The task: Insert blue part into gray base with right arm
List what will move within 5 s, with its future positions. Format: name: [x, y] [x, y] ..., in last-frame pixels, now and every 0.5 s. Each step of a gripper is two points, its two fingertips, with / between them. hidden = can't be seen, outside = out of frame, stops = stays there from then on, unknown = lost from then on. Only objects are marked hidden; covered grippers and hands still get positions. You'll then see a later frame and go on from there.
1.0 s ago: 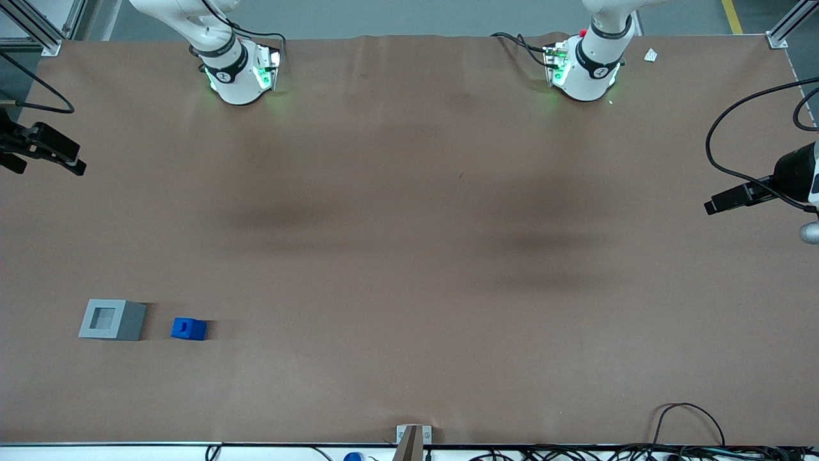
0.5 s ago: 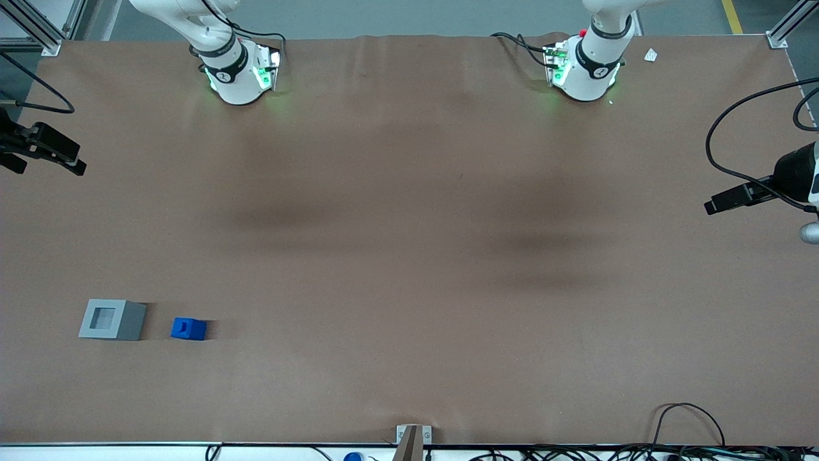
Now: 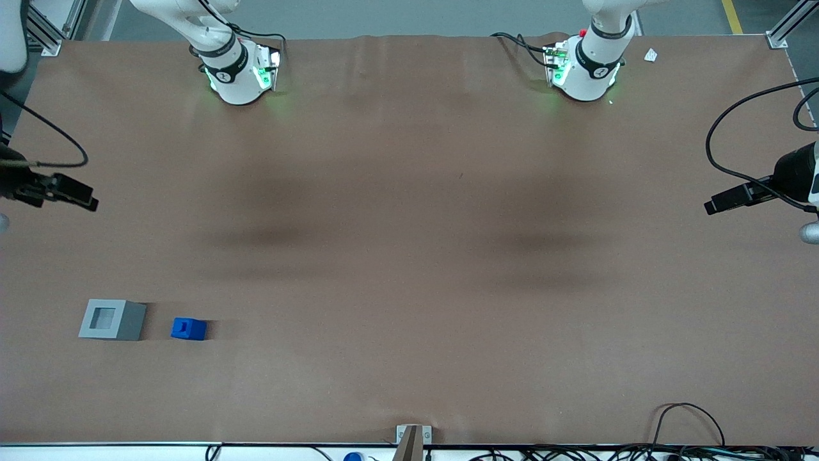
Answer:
blue part: [189, 329] [189, 329] [189, 329] [189, 329] [189, 329] [189, 329] [190, 330] [189, 331] [174, 332] [135, 325] [92, 312]
gripper: [46, 203]/[95, 206] [70, 237]/[116, 240] [109, 279]/[150, 282] [138, 303]/[176, 305] [154, 312]/[190, 314] [165, 323]/[199, 325] [171, 328]/[196, 330] [178, 327]/[197, 328] [169, 333]/[188, 334] [116, 320]/[136, 321] [77, 311]/[97, 311]

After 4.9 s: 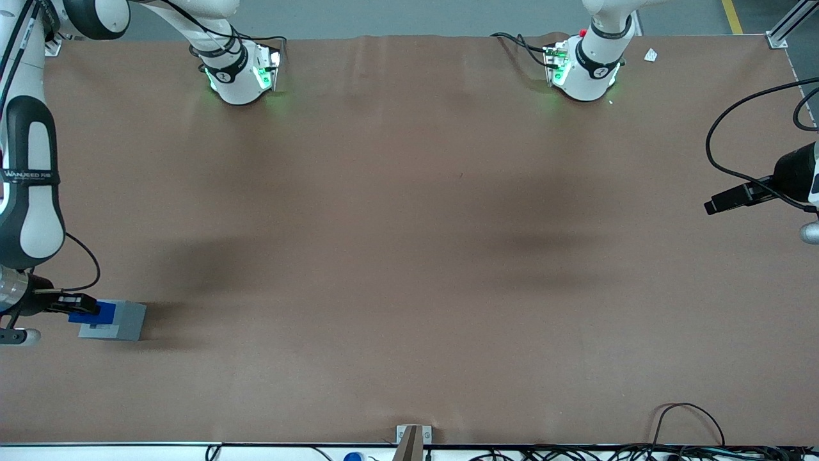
gripper: [78, 311]/[99, 311] [79, 309]/[98, 310] [84, 312]/[103, 312] [82, 313]/[101, 314] [76, 317]/[95, 318] [80, 319]/[99, 319] [72, 318]/[101, 319] [70, 316]/[105, 317] [53, 302]/[91, 301] [43, 258]/[84, 254] [46, 190]/[92, 188]

